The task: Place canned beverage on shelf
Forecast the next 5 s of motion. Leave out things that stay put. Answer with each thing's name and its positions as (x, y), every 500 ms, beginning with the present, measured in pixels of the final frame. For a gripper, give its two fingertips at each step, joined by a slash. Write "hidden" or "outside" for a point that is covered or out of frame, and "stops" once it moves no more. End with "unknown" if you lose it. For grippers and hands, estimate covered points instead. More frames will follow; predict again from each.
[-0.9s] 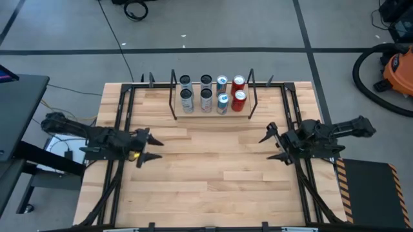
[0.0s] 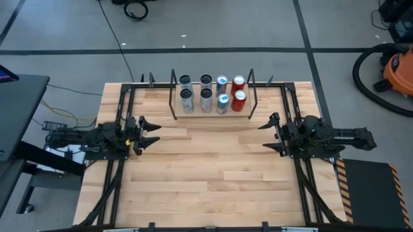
robot's left gripper: (162, 127)/(161, 138) (162, 127)/(161, 138) (162, 127)/(161, 138) (162, 127)/(161, 138) (160, 119)/(161, 128) (159, 115)/(161, 124) stops

